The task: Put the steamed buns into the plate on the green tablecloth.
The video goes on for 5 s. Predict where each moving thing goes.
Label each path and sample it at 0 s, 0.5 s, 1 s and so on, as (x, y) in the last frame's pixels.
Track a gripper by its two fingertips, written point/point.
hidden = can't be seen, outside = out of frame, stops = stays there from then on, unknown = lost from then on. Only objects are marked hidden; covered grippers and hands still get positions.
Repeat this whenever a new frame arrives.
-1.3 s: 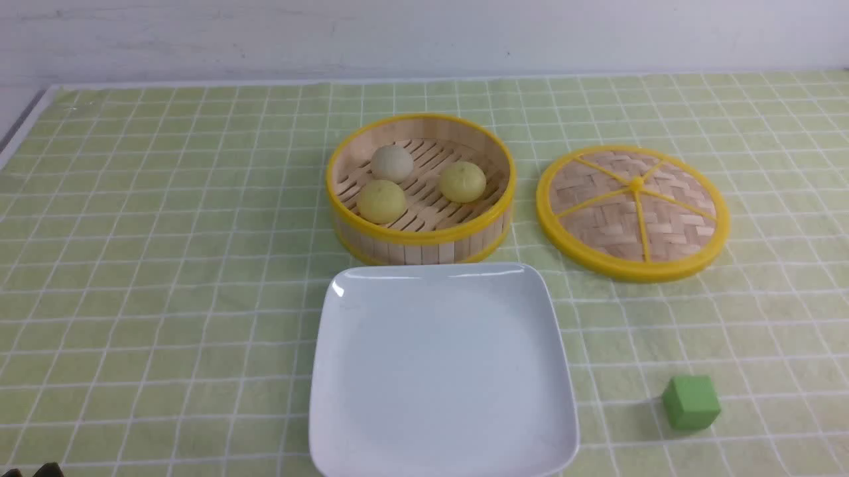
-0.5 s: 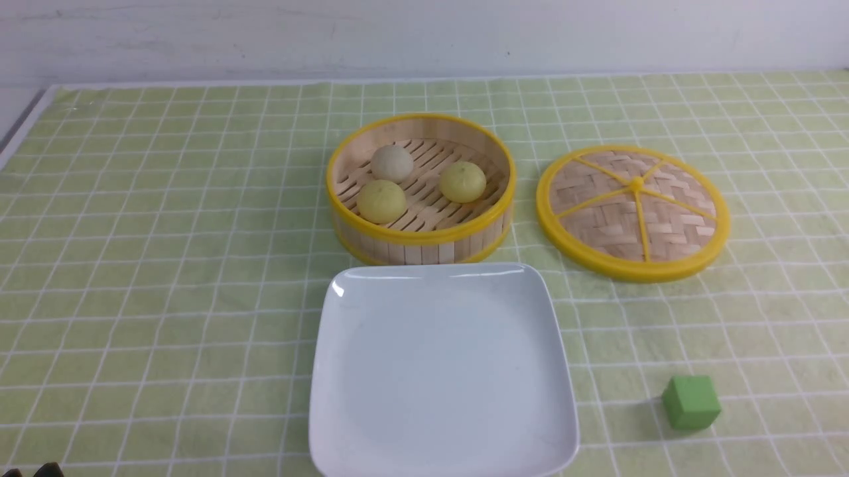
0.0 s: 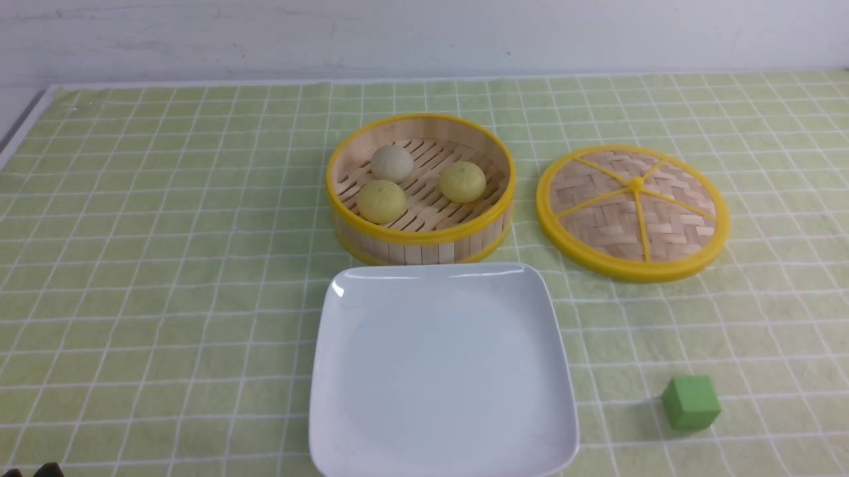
yellow steamed bun: (462, 182) (462, 182) (462, 182) (462, 182) (462, 182) (462, 182) (464, 192) (476, 246) (488, 299) (490, 334) (481, 339)
robot's left gripper: outside outside (87, 465)/(90, 444) outside outside (137, 472)/(140, 471) outside/(136, 476) outside outside (115, 455)/(127, 450) (192, 310)/(192, 310)
robot's right gripper: outside outside outside outside (630, 425)/(634, 424) (479, 202)/(509, 188) (433, 173)/(466, 161) (483, 130)/(486, 129) (479, 313)/(485, 309) (501, 242)/(538, 214) (788, 360)/(788, 360)

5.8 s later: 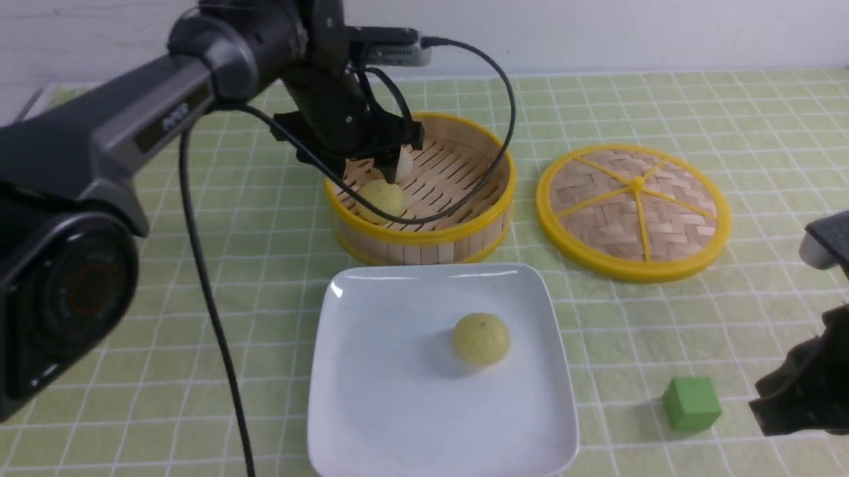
yellow steamed bun: (381, 201) (374, 160) (366, 257) (372, 348) (385, 360) stops
white steamed bun: (391, 164) (391, 164) hidden hidden (391, 164) (391, 164) (397, 95) (398, 176) (397, 303) (396, 311) (393, 313)
robot's left gripper: (342, 168)/(389, 172) (376, 196)/(379, 197) (350, 238)/(353, 238) (347, 335)/(391, 330) (382, 153)/(383, 153) (363, 154)/(405, 151) (391, 99)/(394, 99) (387, 201)/(390, 201) (394, 317)/(404, 318) (376, 284)/(427, 289) (376, 282)/(419, 287)
robot's right gripper: (761, 400)/(762, 400) (784, 443)/(786, 442) (792, 436)/(796, 433) (785, 431)/(791, 428) (783, 430)/(791, 425) (781, 429)/(791, 423) (781, 430)/(791, 424) (782, 434)/(794, 427) (804, 456)/(816, 449) outside outside

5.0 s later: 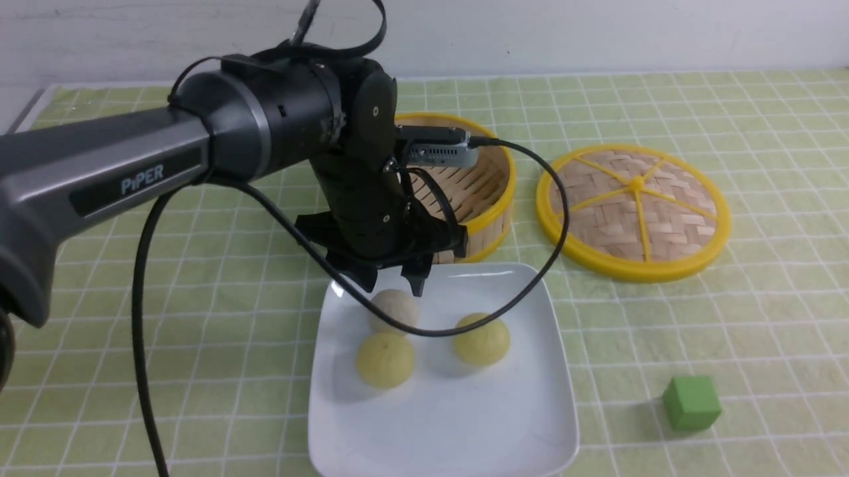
robot's left gripper: (376, 282)/(419, 287) (381, 283)/(411, 286) (350, 282)/(350, 282) (259, 202)/(259, 202) (136, 333)/(136, 333) (184, 386)/(187, 387) (167, 401)/(171, 402) outside outside stops

